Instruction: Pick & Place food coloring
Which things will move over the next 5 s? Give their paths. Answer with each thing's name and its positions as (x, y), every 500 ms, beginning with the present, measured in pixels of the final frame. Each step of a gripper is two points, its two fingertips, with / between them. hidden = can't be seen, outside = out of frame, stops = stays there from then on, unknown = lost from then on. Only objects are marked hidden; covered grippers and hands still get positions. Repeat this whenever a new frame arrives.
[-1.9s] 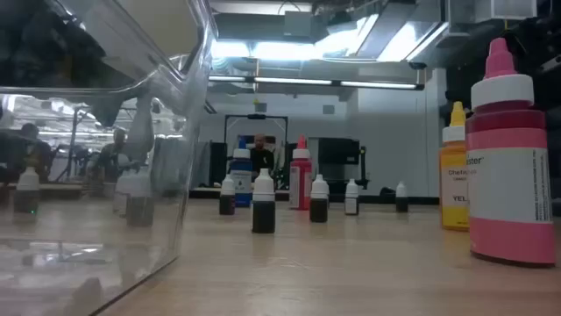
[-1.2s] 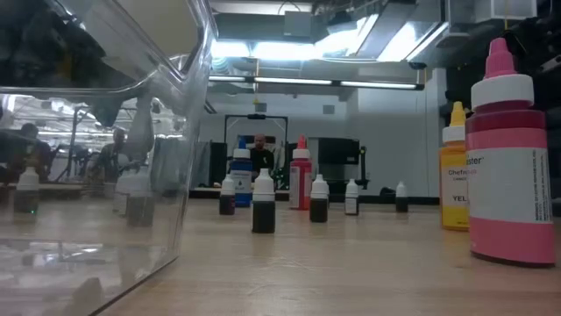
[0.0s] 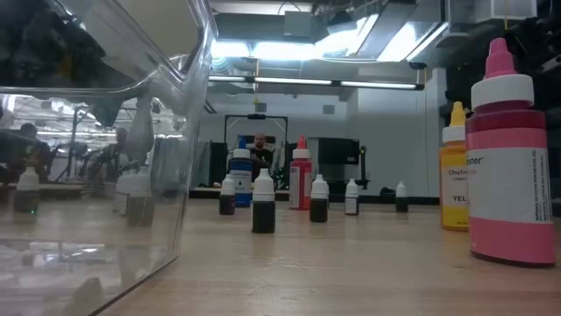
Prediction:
robot's left gripper: (152, 95)/(151, 94) (152, 95)/(151, 94) (152, 95)/(151, 94) (155, 89)/(155, 88) (159, 59)/(158, 57) (199, 10)/(199, 9) (247, 35)/(247, 34) (250, 106)/(254, 99) (243, 153)/(249, 148) (240, 181)/(244, 180) (241, 178)/(246, 177)
robot's right gripper: (449, 94)/(447, 96) (449, 94)/(447, 96) (449, 94)/(447, 96) (442, 93)/(441, 94) (440, 53)/(439, 55) (439, 9)/(438, 11) outside outside (434, 6)/(433, 7) stops

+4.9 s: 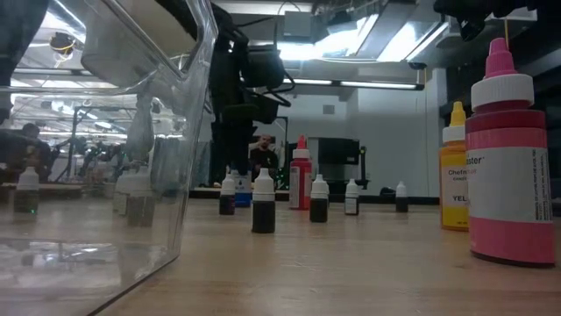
small white-capped dropper bottle: (27, 191) (27, 191) (27, 191) (27, 191) (27, 191) (27, 191) (27, 191) (32, 170) (59, 64) hidden hidden
robot's left gripper: (241, 178)/(246, 177) (223, 150)/(229, 145) (121, 118)/(123, 108) (25, 168)/(26, 160) (35, 197)/(35, 194) (31, 211)/(30, 207) (31, 210)/(31, 208) (47, 192)/(46, 189) (84, 35)/(78, 22) outside outside
robot's right gripper: (434, 6)/(433, 8) (434, 6)/(433, 8) (433, 8)/(432, 9) (427, 14)/(426, 16) (422, 22)/(421, 24) stops

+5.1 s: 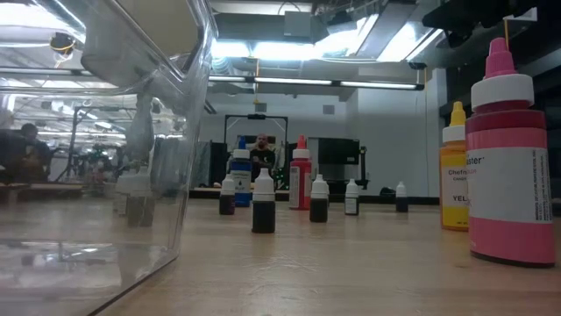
clear plastic bin: (95, 151) (98, 152) (106, 153) (112, 154) stops
robot's right gripper: (424, 20)/(423, 22) (424, 20)/(423, 22) (424, 20)/(423, 22) (424, 23)/(423, 25) (423, 37)/(421, 39) stops

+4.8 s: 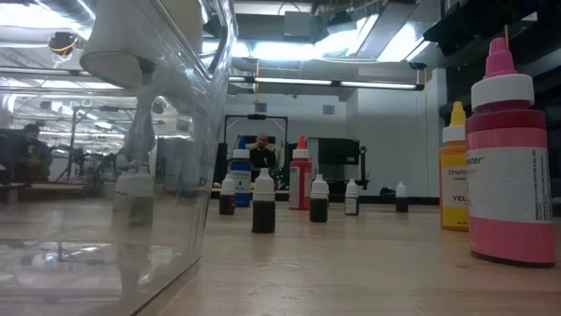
small white-capped dropper bottle: (122, 194) (122, 194) (122, 194) (122, 194) (122, 194) (122, 194) (122, 194) (125, 154) (129, 114) (130, 19) hidden
robot's left gripper: outside (77, 1)/outside (145, 53)/(152, 50) (100, 125)/(105, 124) (130, 161)/(140, 158) (124, 186)/(135, 182) (131, 204)/(140, 202) (127, 203)/(129, 203) (149, 125)/(150, 120) outside outside
robot's right gripper: (426, 35)/(425, 37) (424, 31)/(422, 33) (420, 23)/(419, 25) (416, 29)/(415, 30) (414, 33)/(413, 34) (416, 37)/(415, 39) (416, 37)/(415, 39) (416, 37)/(415, 38) (416, 37)/(415, 38) (416, 37)/(415, 38) (422, 49)/(421, 50)

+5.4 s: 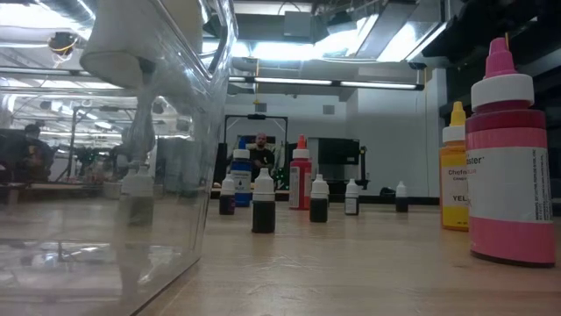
robot's left gripper: outside outside outside outside outside outside outside outside outside (93, 46)/(100, 34) (86, 119)/(92, 112)

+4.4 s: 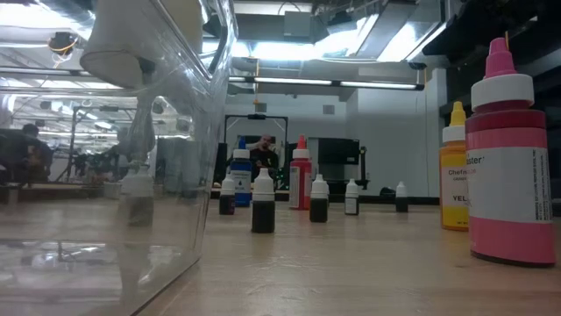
robot's left gripper: (96, 25)/(104, 12) (81, 111)/(86, 103) (123, 146)/(132, 134) (133, 185)/(141, 177) (135, 209)/(142, 205) (132, 207)/(135, 207) (171, 107)/(173, 101) outside outside outside outside
robot's right gripper: (424, 51)/(423, 52) (424, 51)/(423, 52) (424, 51)/(423, 52) (424, 51)/(423, 52) (424, 51)/(423, 53) (424, 51)/(423, 52) (424, 51)/(423, 52) (424, 55)/(422, 56) (420, 67)/(419, 68) (418, 77)/(417, 78) (418, 77)/(417, 78)

